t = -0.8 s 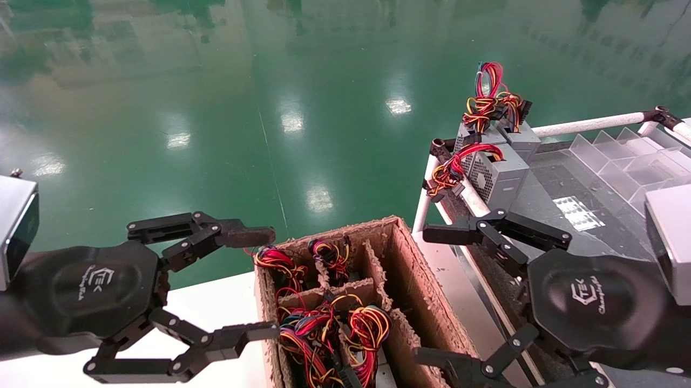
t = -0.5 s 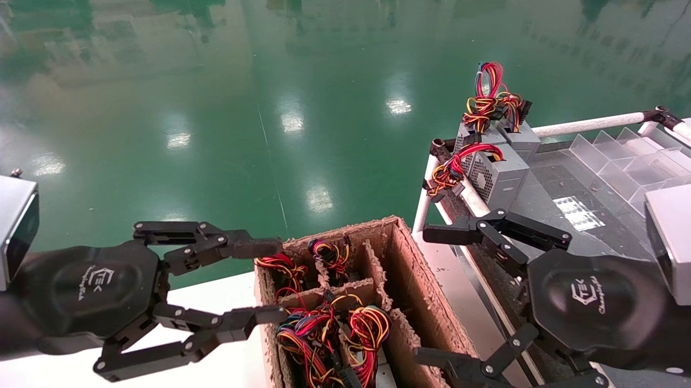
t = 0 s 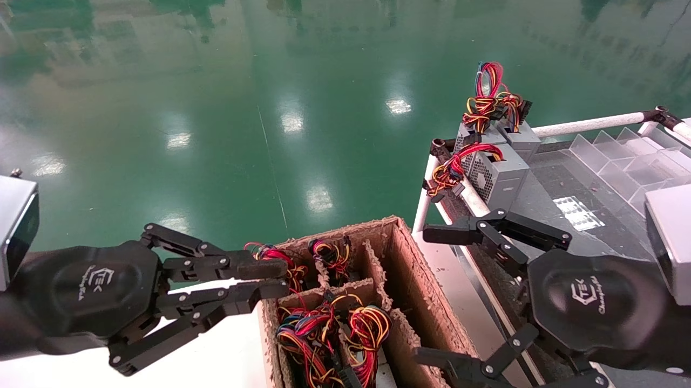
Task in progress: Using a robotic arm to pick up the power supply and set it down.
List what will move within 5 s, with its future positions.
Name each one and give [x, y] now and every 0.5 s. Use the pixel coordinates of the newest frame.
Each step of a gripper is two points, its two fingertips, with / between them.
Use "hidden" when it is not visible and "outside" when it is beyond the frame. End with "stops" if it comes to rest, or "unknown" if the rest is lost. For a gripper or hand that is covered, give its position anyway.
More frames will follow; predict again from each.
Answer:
robot's left gripper: [285, 296]/[285, 263] [287, 282]/[287, 275] [287, 284]/[287, 273] [284, 302]/[284, 258] [273, 329]/[275, 238] [263, 346]/[266, 228] stops
robot's right gripper: [417, 353]/[422, 256] [417, 353]/[422, 256] [417, 351]/[424, 259] outside/[388, 338] outside outside outside outside outside [357, 335]/[358, 322] [450, 199]/[451, 188]

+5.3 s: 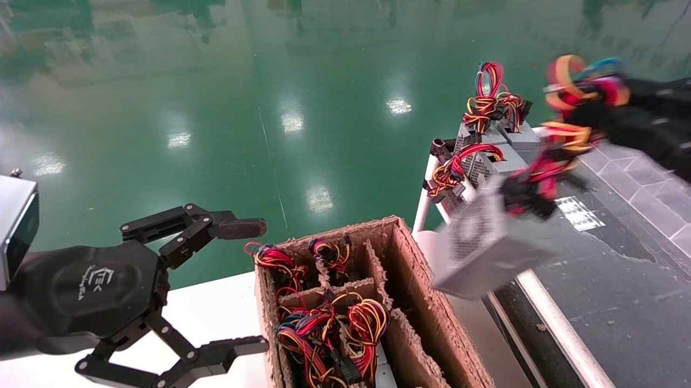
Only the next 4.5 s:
gray power supply with colored cables: [510, 216] [625, 222] [592, 213] [558, 204] [549, 194] [545, 178] [539, 170] [532, 170] [527, 167] [526, 169]
robot's right gripper: [548, 141]/[550, 131] [654, 131]/[659, 124] [624, 133]/[629, 127] [590, 132]/[594, 127] [569, 124]/[573, 119] [555, 107]/[559, 103] [538, 101]/[542, 96] [523, 94]/[527, 90] [512, 94]/[516, 90] [511, 87]/[519, 77]

